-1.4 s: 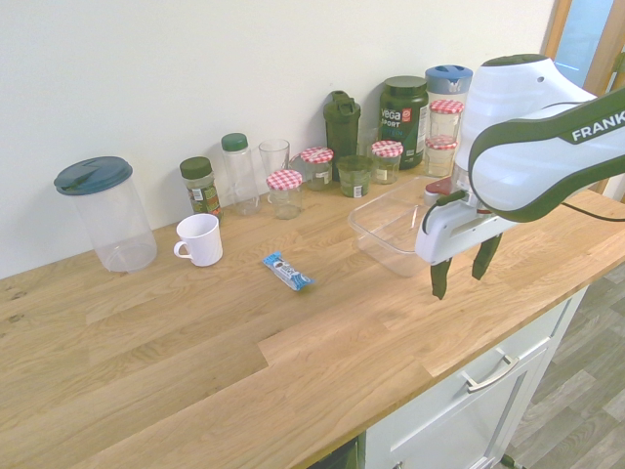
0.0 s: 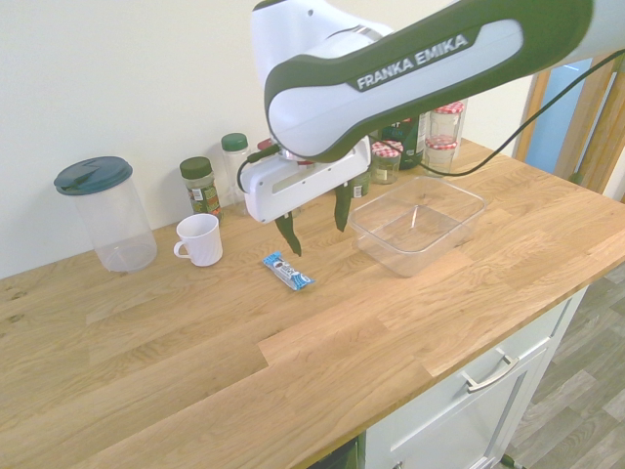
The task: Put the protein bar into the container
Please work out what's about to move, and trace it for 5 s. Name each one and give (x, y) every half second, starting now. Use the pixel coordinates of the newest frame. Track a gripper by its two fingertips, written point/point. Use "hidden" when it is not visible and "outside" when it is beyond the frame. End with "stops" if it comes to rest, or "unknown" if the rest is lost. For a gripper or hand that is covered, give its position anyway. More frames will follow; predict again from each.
blue and white protein bar: (288, 272) (288, 272) (288, 272) (288, 272) (288, 272) (288, 269) (309, 230) (329, 191) (404, 211) (416, 230) (412, 238)
robot gripper: (299, 256)/(342, 232) (285, 270)/(325, 246) (271, 284)/(308, 260) (274, 288)/(308, 265) (277, 289)/(306, 269) (285, 282)/(301, 271) (307, 242)/(321, 233) (329, 203)/(341, 194) (402, 223)/(414, 214) (414, 241)/(426, 233) (410, 248)/(421, 241)

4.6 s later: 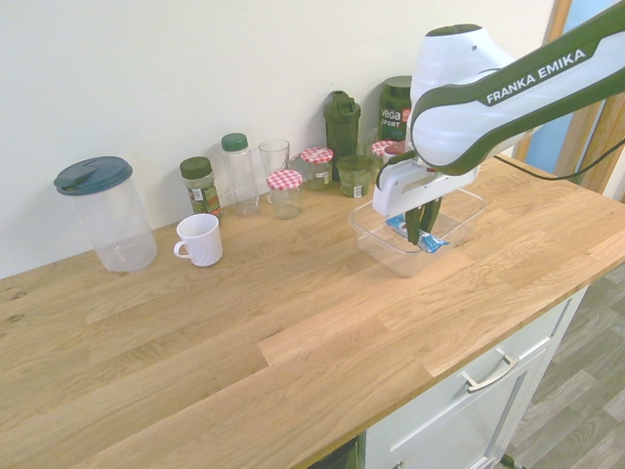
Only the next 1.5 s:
blue and white protein bar: (416, 234) (411, 239) (405, 245) (401, 248)
robot gripper: (414, 244)/(426, 236) (409, 249)/(420, 242) (403, 255)/(414, 247) (399, 258)/(410, 250)

